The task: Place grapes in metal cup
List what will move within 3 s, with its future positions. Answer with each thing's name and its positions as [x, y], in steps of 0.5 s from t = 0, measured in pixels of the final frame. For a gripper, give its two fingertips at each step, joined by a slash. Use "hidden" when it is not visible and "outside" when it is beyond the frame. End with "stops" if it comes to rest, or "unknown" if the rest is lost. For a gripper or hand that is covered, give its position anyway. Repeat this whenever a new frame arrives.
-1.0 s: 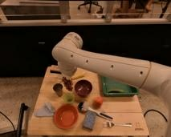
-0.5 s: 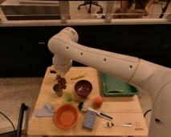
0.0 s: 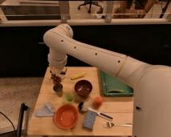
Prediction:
bunch of red grapes: [56, 80] [53, 81] [52, 81] [55, 83] [54, 84] [56, 85] [57, 87]
robot's right gripper: [56, 74]/[55, 73] [53, 75]/[52, 74] [52, 75]/[51, 74] [53, 75]/[52, 75] [54, 78]/[51, 76] [60, 80]/[47, 74] [62, 81]/[46, 73]

